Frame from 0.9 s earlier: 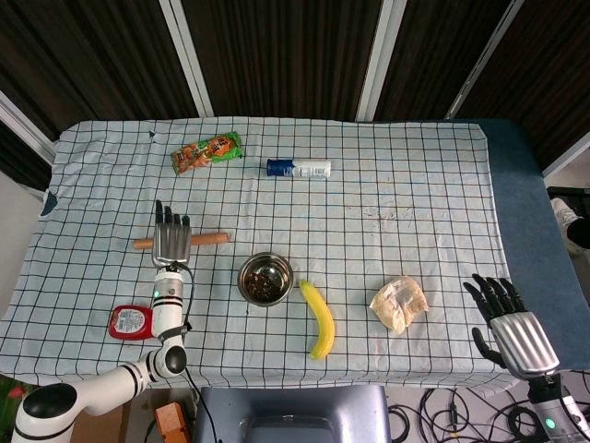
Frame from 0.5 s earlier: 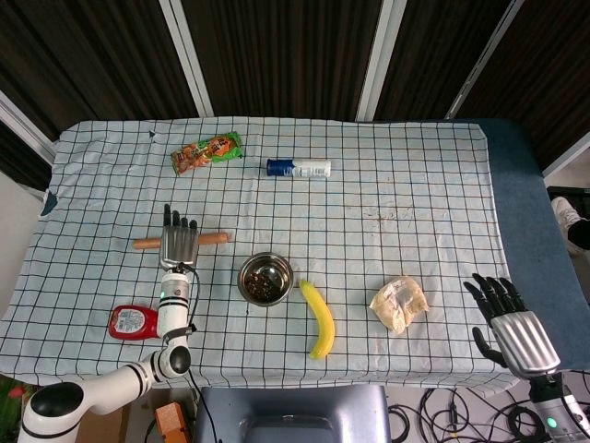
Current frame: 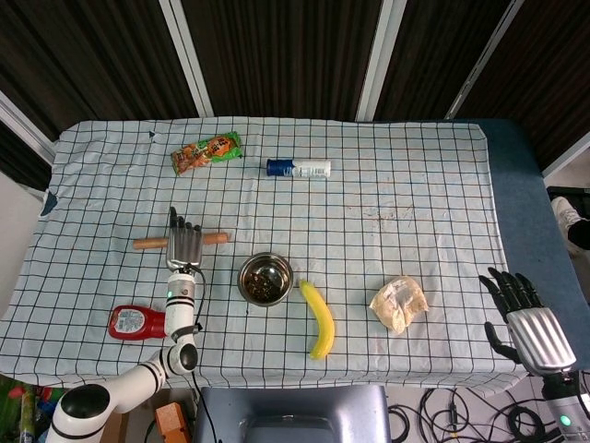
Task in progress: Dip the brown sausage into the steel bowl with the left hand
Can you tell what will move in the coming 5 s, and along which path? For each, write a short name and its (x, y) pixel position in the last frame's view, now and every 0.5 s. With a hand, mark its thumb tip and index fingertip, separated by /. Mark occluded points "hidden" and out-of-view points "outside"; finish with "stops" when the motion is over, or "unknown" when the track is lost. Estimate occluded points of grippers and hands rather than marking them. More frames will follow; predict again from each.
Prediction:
brown sausage: (182, 240) (183, 243) (197, 230) (182, 225) (170, 223) (166, 222) (170, 220) (173, 220) (173, 226) (178, 227) (194, 234)
left robot hand: (197, 243)/(198, 227) (205, 246)/(206, 229) (209, 234)/(210, 213) (191, 226)/(188, 213) (176, 221)/(172, 212) (173, 219)/(174, 208) (182, 213)/(186, 204) (186, 209)/(190, 206) (190, 205)/(182, 209) (191, 203)/(185, 210) (205, 219)/(201, 217)
right robot hand: (488, 324)/(480, 277) (490, 323)/(484, 276) (487, 325)/(479, 278) (481, 327)/(471, 281) (478, 329)/(467, 283) (477, 329)/(466, 282) (480, 328)/(470, 281) (484, 327)/(476, 281) (485, 327)/(476, 281) (483, 327)/(475, 281) (480, 330)/(471, 284)

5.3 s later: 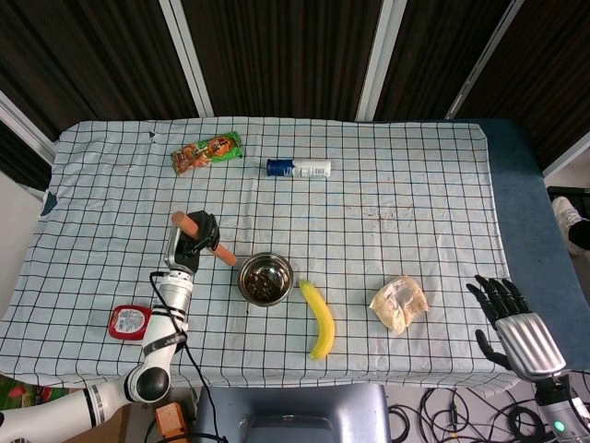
brown sausage: (204, 238) (234, 253) (256, 267) (257, 262) (259, 264) (254, 259) (218, 244) (178, 242) (178, 260) (195, 259) (198, 258)
left robot hand: (214, 228)/(210, 221) (249, 238)/(243, 240) (273, 257)/(268, 256) (273, 249)/(268, 250) (275, 252)/(270, 253) (270, 248)/(264, 248) (233, 235)/(226, 233) (204, 250)/(201, 238) (206, 277)/(212, 253) (217, 285)/(223, 249) (188, 304)/(198, 255)
right robot hand: (478, 331)/(468, 285) (485, 328)/(477, 281) (492, 325)/(485, 278) (492, 325)/(485, 278) (491, 325)/(484, 278) (490, 325)/(483, 278) (490, 326)/(482, 279) (488, 327)/(480, 281) (489, 328)/(480, 281) (492, 327)/(484, 279) (492, 327)/(485, 279)

